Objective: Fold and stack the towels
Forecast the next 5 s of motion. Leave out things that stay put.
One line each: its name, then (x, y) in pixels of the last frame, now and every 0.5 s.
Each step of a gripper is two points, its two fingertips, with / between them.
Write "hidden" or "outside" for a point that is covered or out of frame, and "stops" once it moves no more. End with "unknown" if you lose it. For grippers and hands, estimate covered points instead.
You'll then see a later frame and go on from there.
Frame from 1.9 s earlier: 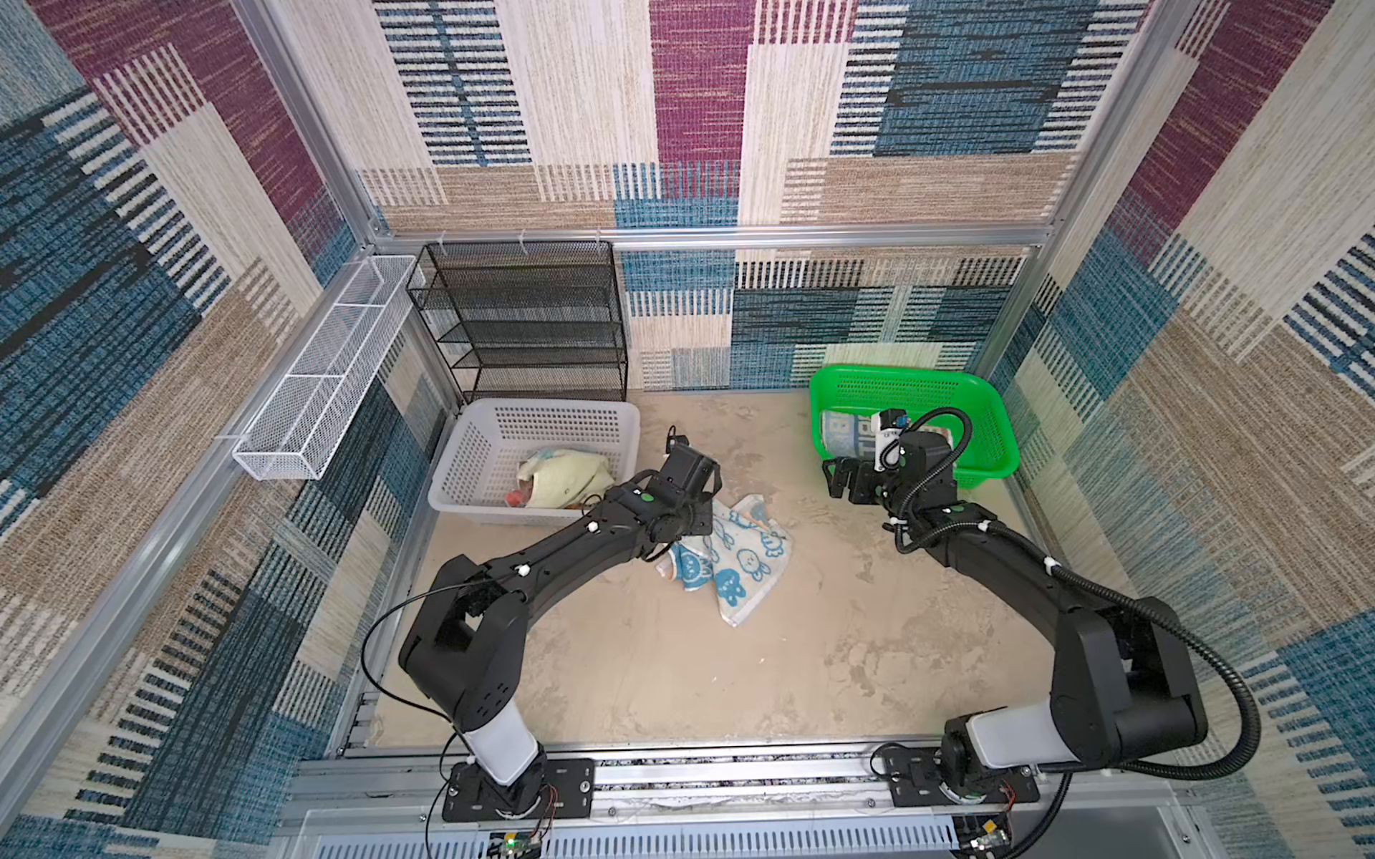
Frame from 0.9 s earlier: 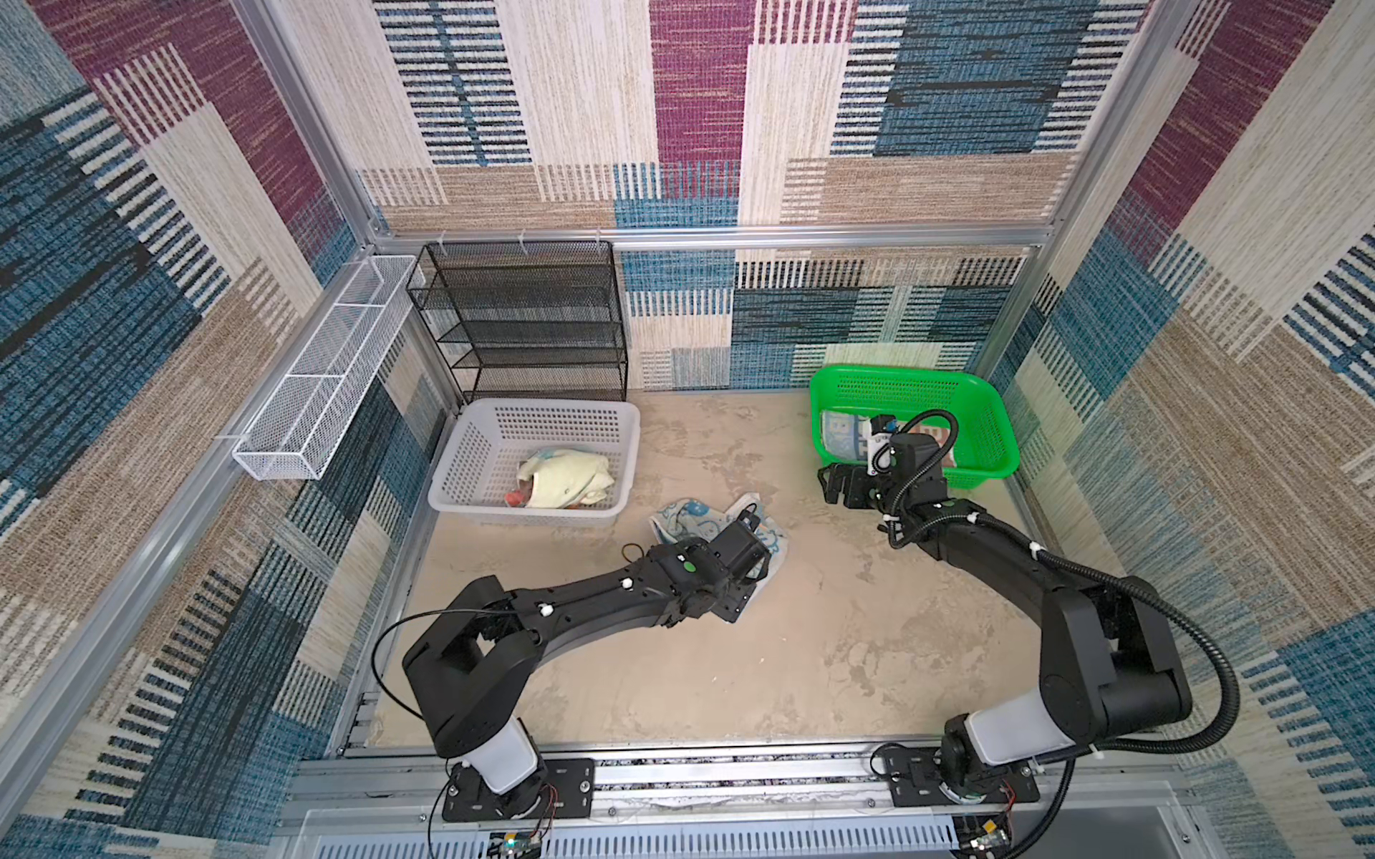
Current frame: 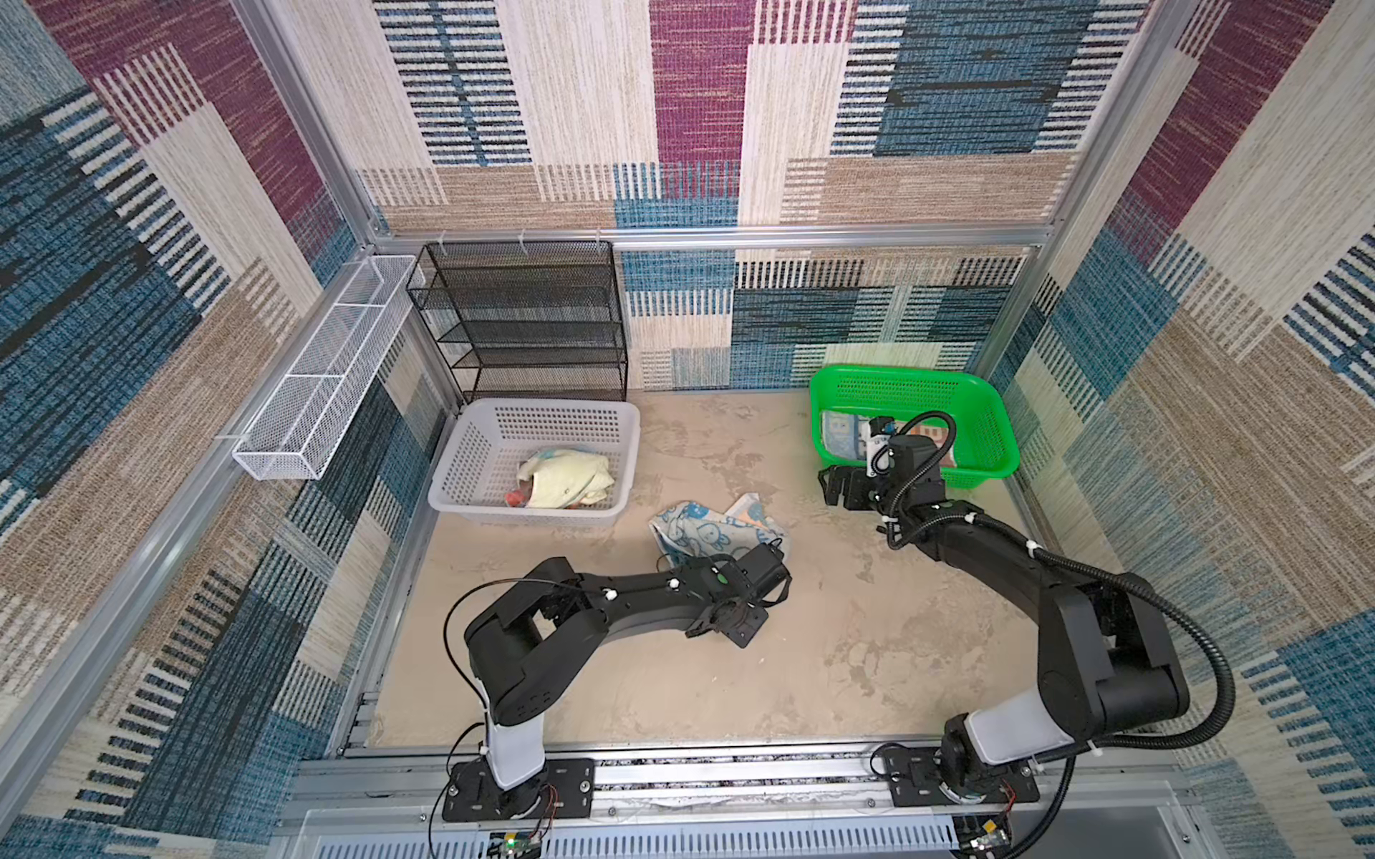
blue and white rabbit towel: (724, 550) (722, 548) (718, 537) (716, 538) (715, 538) (715, 537) (715, 535) (717, 511) (750, 451) (761, 475) (756, 508)
robot's left gripper: (734, 616)/(738, 619) (723, 603)/(725, 604) (713, 525)/(715, 526) (711, 493)/(712, 494) (705, 481)/(706, 482) (703, 482)/(704, 483) (703, 485)/(704, 486) (694, 460)/(696, 461) (689, 375)/(691, 375) (669, 388)/(671, 389) (665, 404)/(667, 405)
robot's right gripper: (820, 475)/(867, 476) (817, 479)/(863, 478) (778, 509)/(817, 491) (745, 532)/(778, 505) (757, 548)/(788, 530) (762, 532)/(788, 519) (766, 519)/(780, 511) (775, 471)/(776, 470) (823, 361)/(825, 361) (843, 372)/(845, 370) (836, 364)/(838, 362)

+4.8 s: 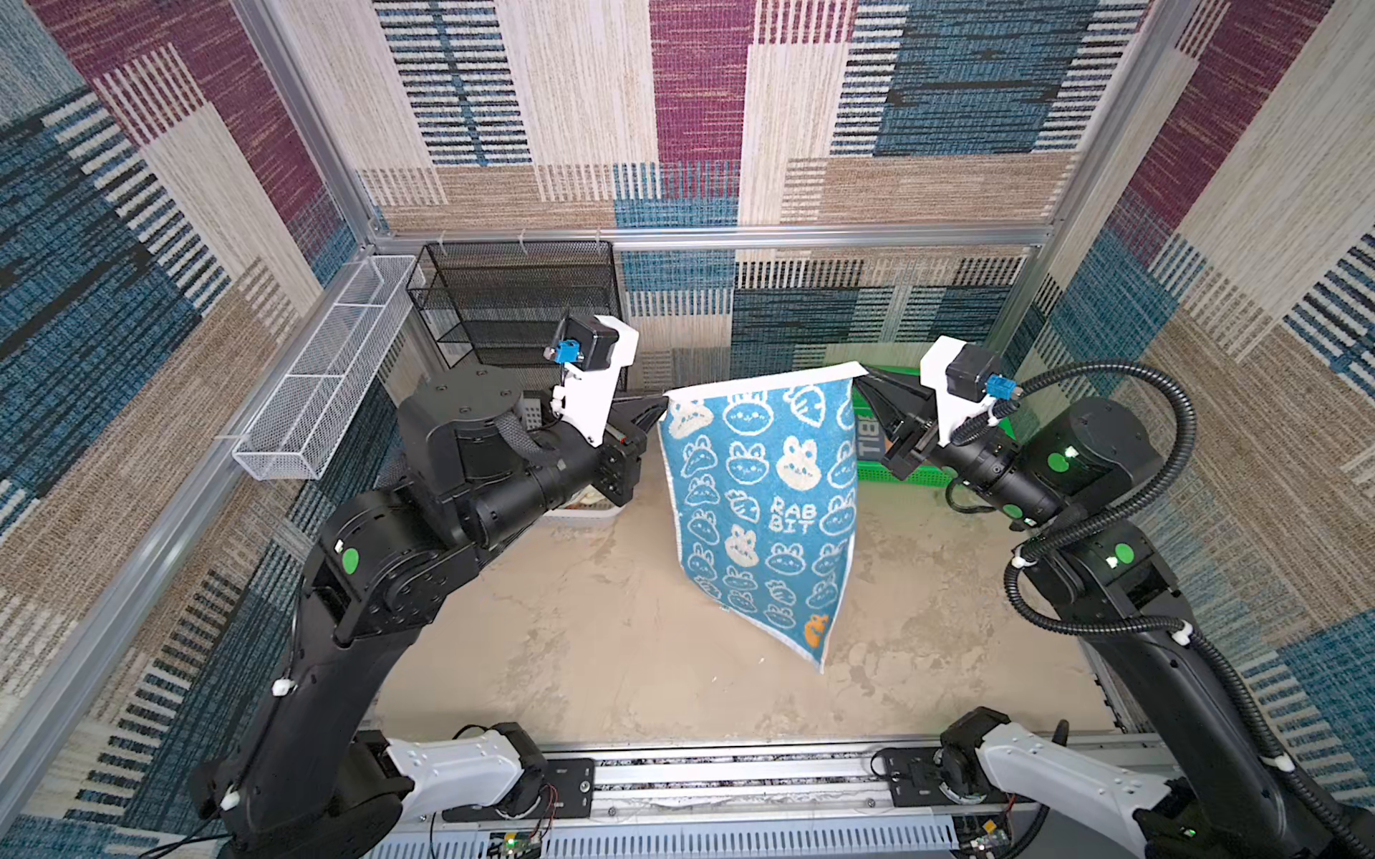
blue and white rabbit towel: (763, 503) (745, 517) (729, 527) (722, 519) (724, 528) (731, 550) (733, 556) stops
robot's left gripper: (664, 399)/(665, 401) (665, 390)/(667, 391) (668, 414)/(670, 414) (656, 393)/(658, 393) (653, 436)/(655, 437) (687, 502)/(688, 502) (702, 564)/(703, 565) (700, 590)/(701, 591) (700, 587)/(702, 587) (691, 624)/(693, 624) (672, 626)/(694, 637)
robot's right gripper: (852, 369)/(854, 367) (814, 375)/(816, 374) (794, 408)/(796, 407) (777, 378)/(779, 378) (769, 419)/(770, 418) (793, 480)/(795, 479) (808, 539)/(810, 539) (806, 566)/(807, 566) (807, 564)/(809, 564) (792, 590)/(821, 587) (778, 538)/(816, 531)

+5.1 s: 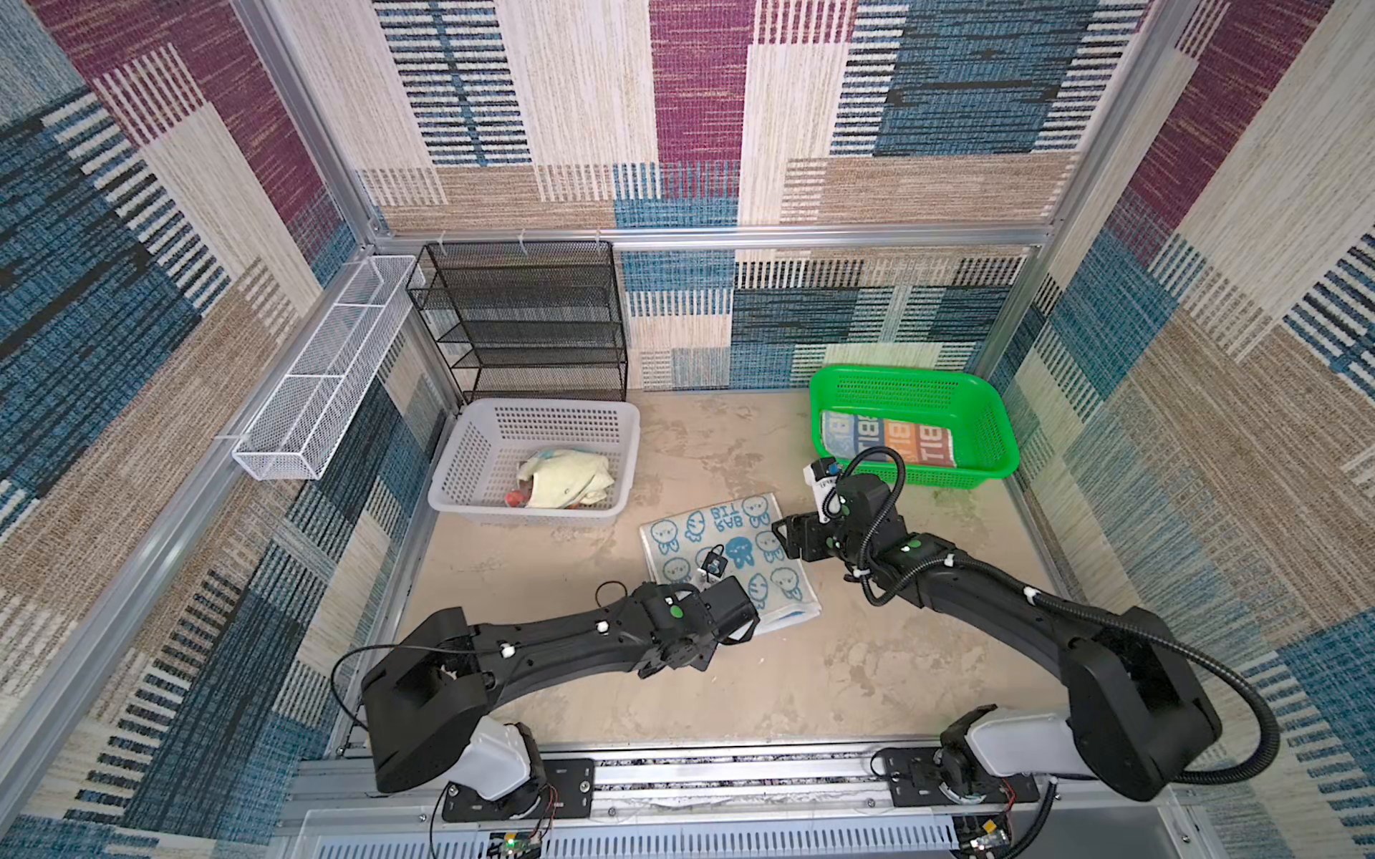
blue and white rabbit towel: (730, 567) (732, 570) (733, 571) (734, 578) (735, 582) (732, 580) (729, 573) (735, 549) (739, 526) (738, 548) (737, 562)
robot's left gripper: (668, 619)/(701, 636) (640, 578)/(685, 585) (633, 566)/(676, 568) (644, 544)/(687, 547) (653, 515)/(687, 516) (655, 519)/(679, 521) (665, 517)/(676, 518) (668, 516)/(670, 516) (674, 475)/(675, 475) (674, 519)/(675, 519) (674, 567)/(676, 568)
robot's right gripper: (773, 527)/(810, 520) (758, 490)/(782, 486) (759, 497)/(773, 494) (782, 506)/(784, 506) (789, 515)/(791, 514) (790, 514)/(791, 513) (790, 513)/(791, 512) (789, 496)/(791, 496) (797, 458)/(799, 457) (805, 510)/(806, 510) (805, 557)/(806, 557)

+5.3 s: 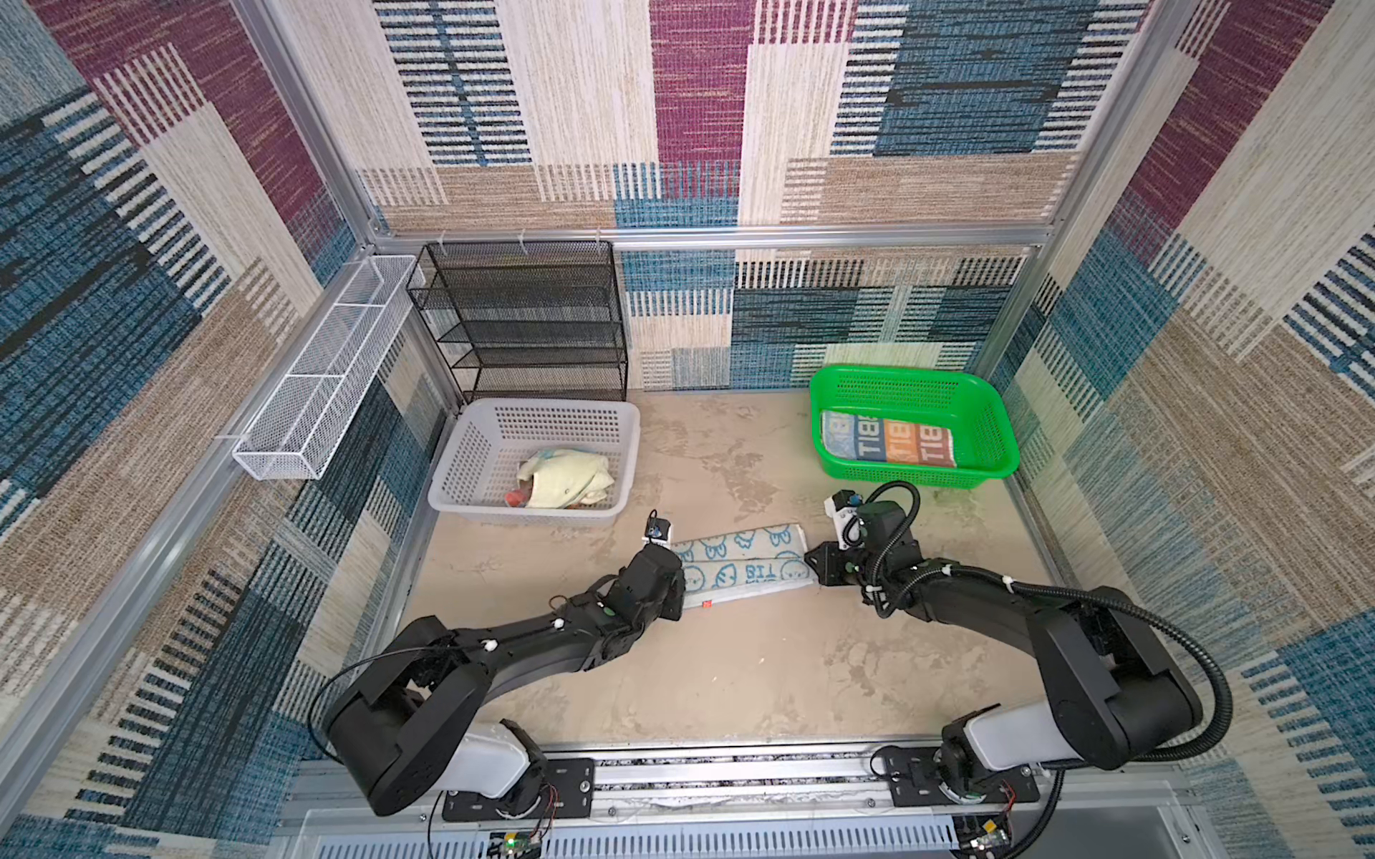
blue and white rabbit towel: (737, 565) (737, 569) (739, 567) (739, 561) (730, 543) (780, 497) (829, 451) (876, 421) (894, 435) stops
robot's left gripper: (656, 573)/(679, 577) (632, 568)/(661, 571) (663, 564)/(690, 569) (669, 586)/(695, 590) (663, 579)/(698, 582) (647, 568)/(685, 570) (629, 563)/(669, 565) (625, 566)/(664, 567) (625, 566)/(664, 567) (626, 563)/(666, 565) (605, 544)/(647, 539)
robot's right gripper: (805, 558)/(812, 558) (810, 549)/(832, 549) (794, 556)/(819, 557) (782, 552)/(794, 552) (761, 513)/(764, 512) (787, 403)/(790, 402) (878, 376)/(882, 376) (930, 406)/(933, 406) (932, 416)/(951, 415) (904, 412)/(958, 414) (826, 433)/(878, 428)

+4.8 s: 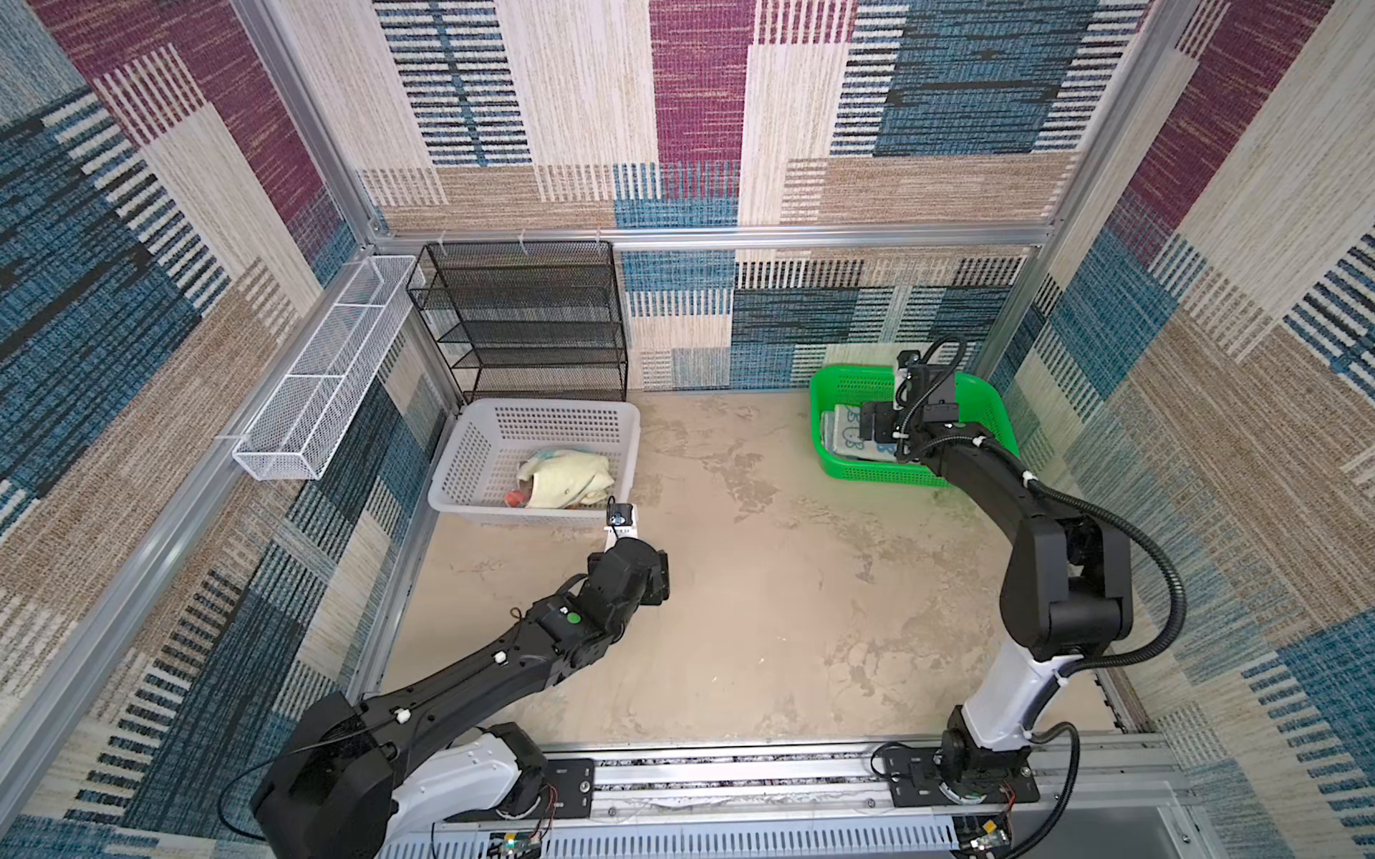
yellow and teal towel: (565, 477) (565, 477) (565, 477) (569, 477) (583, 465) (666, 432) (748, 503) (728, 538) stops
robot's left gripper: (621, 554)/(662, 554) (574, 517)/(615, 505) (527, 490)/(568, 473) (546, 481)/(552, 478) (568, 430)/(570, 429) (666, 387)/(669, 388) (742, 452)/(744, 452) (654, 522)/(698, 517) (705, 531)/(748, 544) (764, 574)/(794, 591) (752, 593)/(778, 608)
robot's right gripper: (865, 414)/(918, 413) (801, 464)/(850, 457) (785, 489)/(831, 480) (780, 493)/(825, 483) (780, 496)/(825, 487) (777, 488)/(821, 481) (802, 472)/(853, 469) (811, 486)/(864, 481) (811, 489)/(862, 485) (844, 484)/(897, 487) (840, 485)/(892, 488)

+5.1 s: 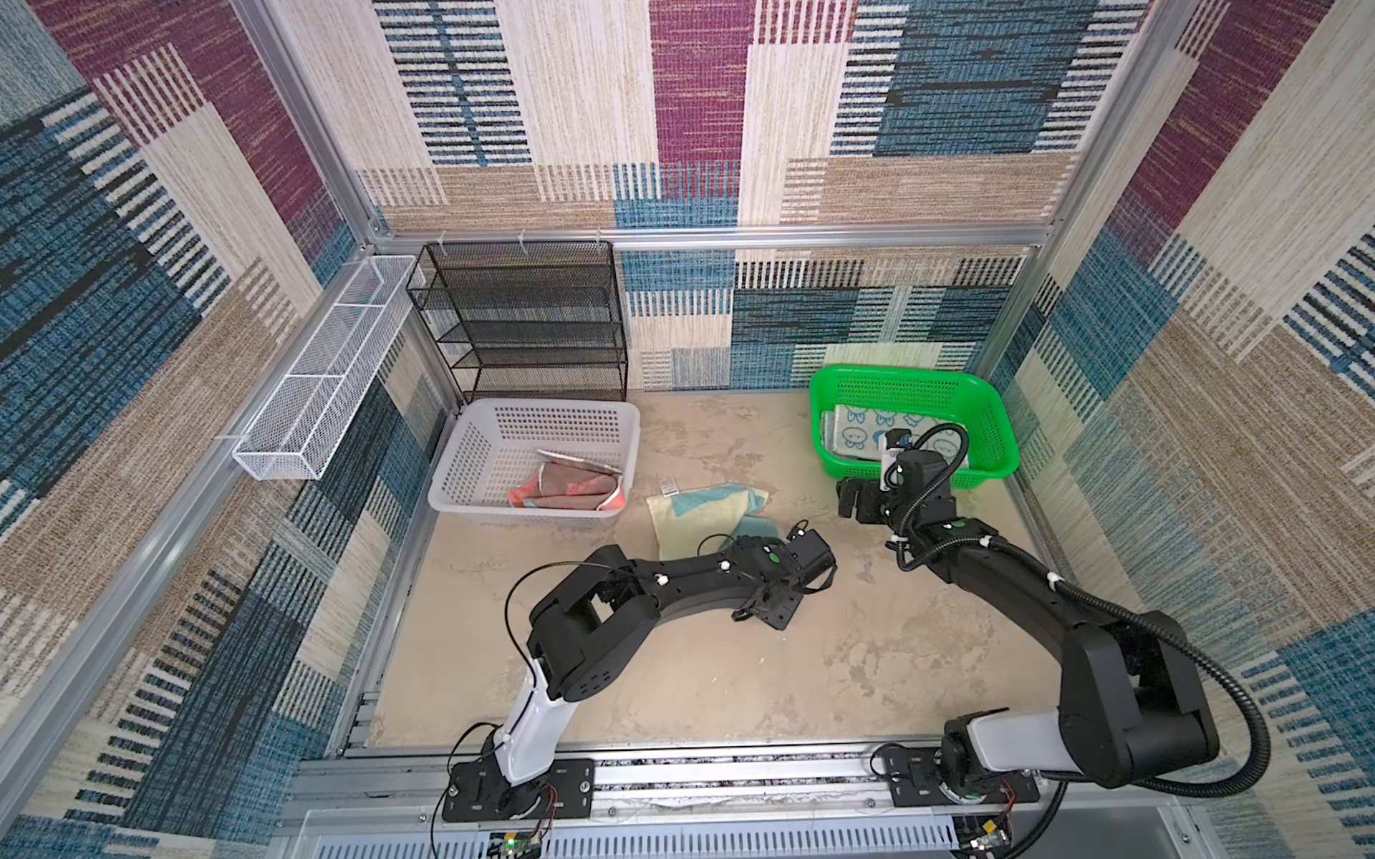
yellow and teal towel: (720, 543) (718, 540) (711, 530) (706, 528) (700, 528) (696, 529) (692, 530) (682, 532) (679, 527) (730, 471) (743, 466)
robot's left gripper: (753, 595)/(776, 609) (753, 593)/(755, 595) (701, 532)/(703, 533) (675, 515)/(678, 517) (669, 506)/(672, 507) (665, 503)/(667, 505) (656, 491)/(659, 492) (652, 497)/(655, 498) (647, 494)/(650, 495) (653, 439)/(656, 439) (668, 420)/(671, 421)
robot's right gripper: (840, 485)/(892, 488) (834, 487)/(884, 487) (777, 510)/(818, 489) (756, 535)/(784, 512) (731, 565)/(754, 546) (734, 537)/(735, 536) (728, 538)/(730, 536) (710, 551)/(722, 541) (718, 531)/(719, 530) (772, 420)/(774, 418) (835, 390)/(838, 389)

